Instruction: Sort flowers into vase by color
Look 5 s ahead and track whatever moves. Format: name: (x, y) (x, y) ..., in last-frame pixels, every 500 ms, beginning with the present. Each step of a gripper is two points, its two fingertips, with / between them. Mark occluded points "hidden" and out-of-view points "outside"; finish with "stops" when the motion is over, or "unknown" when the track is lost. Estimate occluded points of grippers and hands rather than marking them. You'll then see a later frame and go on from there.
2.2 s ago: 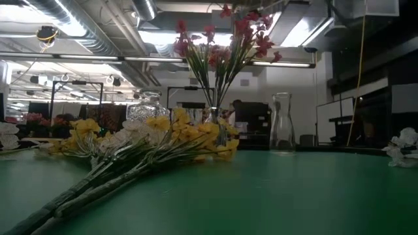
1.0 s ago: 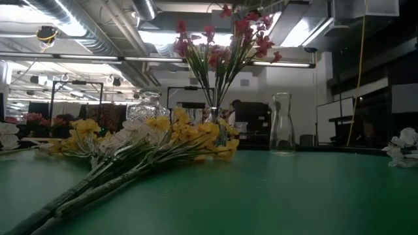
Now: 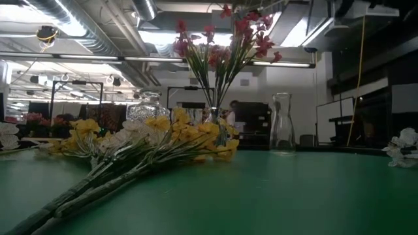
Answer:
small yellow flower bunch: (278, 8) (287, 23) (295, 29) (290, 36) (287, 42) (286, 52) (286, 76) (288, 84) stops
robot's right gripper: outside (283, 8)/(283, 9) (291, 23)/(291, 24) (284, 34)/(284, 35) (278, 47)/(278, 48) (278, 46)/(278, 48) (277, 44)/(280, 53) (275, 56)/(279, 64) (279, 73)/(283, 79) (291, 84)/(294, 90) (306, 83)/(306, 94)

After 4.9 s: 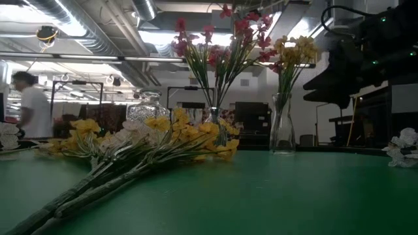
large yellow flower bunch: (162, 155) (162, 155) (162, 155) (162, 155) (162, 155) (161, 155) (156, 157) (150, 159) (149, 159) (149, 159) (146, 158)
white flower bunch: (101, 166) (101, 166) (101, 166) (101, 166) (101, 166) (101, 167) (99, 167) (96, 166) stops
robot's right gripper: (303, 81)/(304, 92) (316, 44)/(307, 64) outside/(286, 4) (267, 6)/(270, 43) (215, 52)/(234, 80) (184, 80)/(211, 104) (159, 120)/(191, 139) (148, 136)/(181, 153) (144, 137)/(179, 157) (142, 139)/(178, 159) (139, 131)/(174, 153)

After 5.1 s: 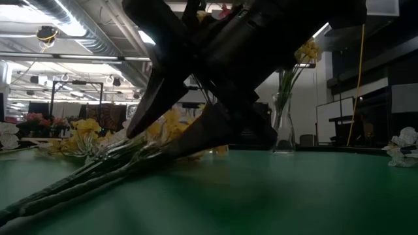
robot's right gripper: (134, 126)/(169, 148) (101, 94)/(139, 128) (51, 23)/(96, 82) outside/(105, 59) (103, 53)/(145, 90) (93, 59)/(135, 97) (108, 83)/(159, 120) outside outside (143, 59)/(186, 82) (132, 111)/(180, 126)

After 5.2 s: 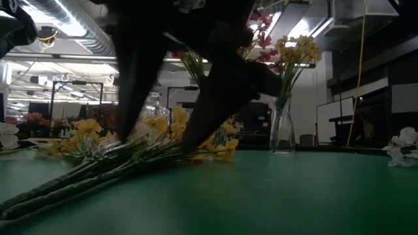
large yellow flower bunch: (145, 159) (145, 159) (145, 159) (163, 157) (181, 147) (189, 122) hidden hidden (289, 3) (292, 7) hidden
robot's right gripper: (129, 126)/(188, 141) (110, 141)/(187, 159) (119, 152)/(183, 164) (145, 162)/(189, 168) (173, 169)/(189, 170) (180, 155)/(183, 155) (228, 73)/(230, 73) outside outside (291, 10)/(292, 11) outside

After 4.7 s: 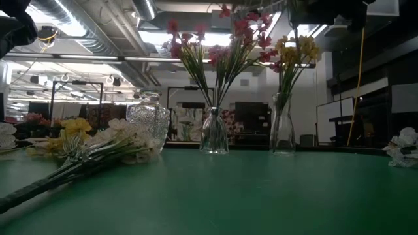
large yellow flower bunch: (294, 10) hidden hidden hidden hidden (283, 12) (282, 21) (279, 30) (285, 37) (287, 37) (284, 45)
robot's right gripper: (292, 15)/(293, 16) outside outside outside outside outside (281, 17)/(281, 17) (273, 32)/(274, 32) (281, 36)/(281, 37) (283, 35)/(284, 35) (278, 45)/(278, 46)

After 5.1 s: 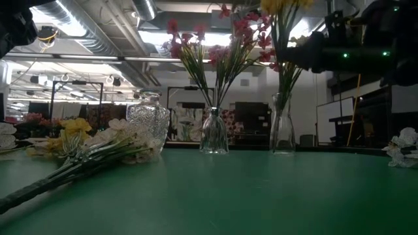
large yellow flower bunch: (283, 47) (285, 62) (284, 75) (283, 80) stops
robot's right gripper: (277, 48)/(277, 49) (277, 55)/(280, 58) (275, 58)/(281, 63) (273, 63)/(278, 69) (279, 57)/(287, 63) (287, 61)/(296, 66) (294, 68)/(295, 69) (276, 69)/(276, 70) (273, 65)/(273, 65) (268, 49)/(268, 49) (289, 11)/(289, 11)

